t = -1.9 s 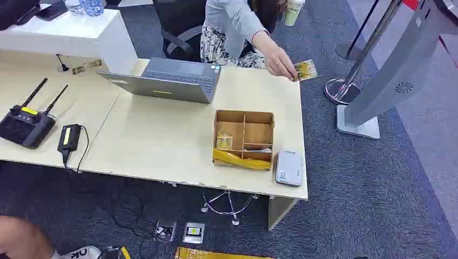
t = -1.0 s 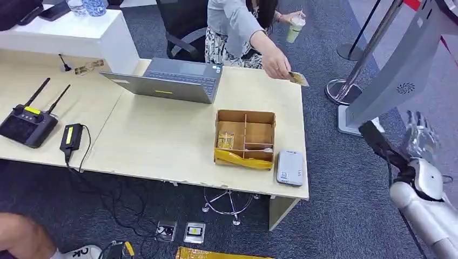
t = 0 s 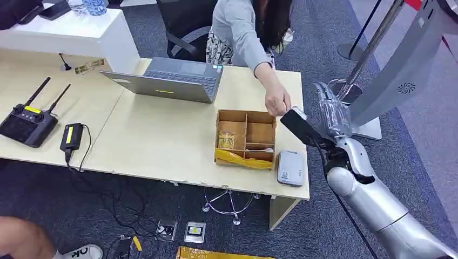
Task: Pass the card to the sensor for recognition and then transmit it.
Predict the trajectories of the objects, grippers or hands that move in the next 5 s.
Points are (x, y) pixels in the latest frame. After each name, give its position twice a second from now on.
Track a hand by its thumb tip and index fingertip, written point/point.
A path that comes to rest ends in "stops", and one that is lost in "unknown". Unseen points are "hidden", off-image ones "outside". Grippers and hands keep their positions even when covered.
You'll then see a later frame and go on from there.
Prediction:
yellow printed card: (294, 112) (295, 112) (299, 116) (303, 135) (303, 149) (306, 151) (306, 153) (308, 158) (307, 154) (302, 131) (278, 114)
plastic cup with green drink: (284, 39) (285, 41) (285, 44) (279, 59) hidden hidden hidden hidden hidden hidden hidden
human hand on the left: (290, 109)/(285, 113) (290, 109)/(285, 114) (283, 101)/(282, 112) (244, 60)/(241, 66) (203, 57)/(199, 61) (203, 61)/(198, 65) (205, 62)/(200, 65) (205, 62)/(200, 65) (205, 62)/(201, 65) (208, 62)/(203, 66) (253, 77)/(238, 86)
human hand on the right: outside (283, 34)/(293, 32) (282, 35)/(293, 34) (275, 52)/(289, 51) (269, 62)/(276, 65) (268, 63)/(272, 68) (268, 63)/(271, 68) (268, 63)/(271, 68) (268, 63)/(272, 68) (270, 65)/(276, 70) outside
five-fingered robot hand: (306, 114)/(316, 84) (300, 116)/(306, 102) (296, 120)/(299, 112) (298, 139)/(302, 131) (297, 152)/(301, 145) (300, 155)/(304, 147) (302, 157)/(305, 149) (304, 162)/(306, 153) (303, 158)/(306, 149) (297, 134)/(300, 126) (273, 118)/(274, 109)

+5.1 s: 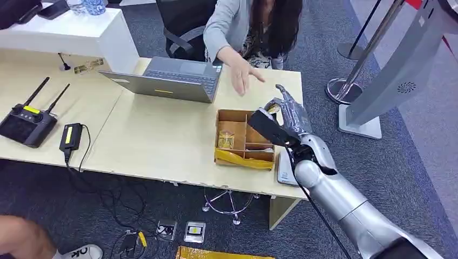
yellow printed card: (272, 111) (260, 110) (264, 71) (258, 82) stops
human hand on the left: (264, 81)/(247, 92) (257, 104)/(248, 114) (260, 70)/(258, 80) (260, 77)/(255, 87) (260, 77)/(255, 87) (258, 77)/(255, 86) (236, 57)/(232, 66) (191, 50)/(183, 55) (204, 54)/(198, 59) (247, 53)/(244, 60) (243, 52)/(241, 61)
human hand on the right: outside outside outside outside outside outside (269, 65)/(275, 70) (251, 64)/(257, 69) stops
five-fingered robot hand: (267, 115)/(268, 106) (258, 114)/(258, 105) (247, 127)/(254, 90) (242, 123)/(258, 92) (242, 142)/(261, 102) (250, 161)/(263, 119) (253, 162)/(266, 121) (250, 164)/(262, 125) (249, 161)/(257, 123) (248, 166)/(253, 127) (250, 167)/(254, 130)

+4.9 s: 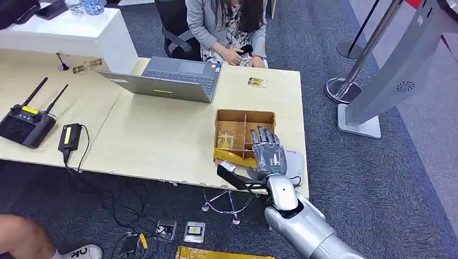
thin pale card: hidden (261, 150) (261, 150) (261, 150) (259, 151) (257, 151) (255, 149) (254, 146) (257, 127) (258, 107) (255, 103)
human hand on the left: (243, 52)/(241, 61) (243, 52)/(241, 61) (243, 52)/(241, 61) (243, 52)/(241, 61) (243, 52)/(241, 61) (243, 51)/(241, 61) (243, 57)/(240, 69) (243, 74)/(237, 90) (250, 77)/(231, 101) (257, 84)/(242, 110) (258, 92)/(251, 116)
five-fingered robot hand: (248, 168)/(253, 130) (255, 165)/(259, 127) (256, 164)/(260, 127) (256, 164)/(260, 128) (258, 158)/(261, 139) (257, 154)/(260, 146) (256, 153)/(259, 143) (255, 149)/(257, 139) (259, 130)/(260, 117) (259, 111)/(259, 98) (256, 107)/(255, 94)

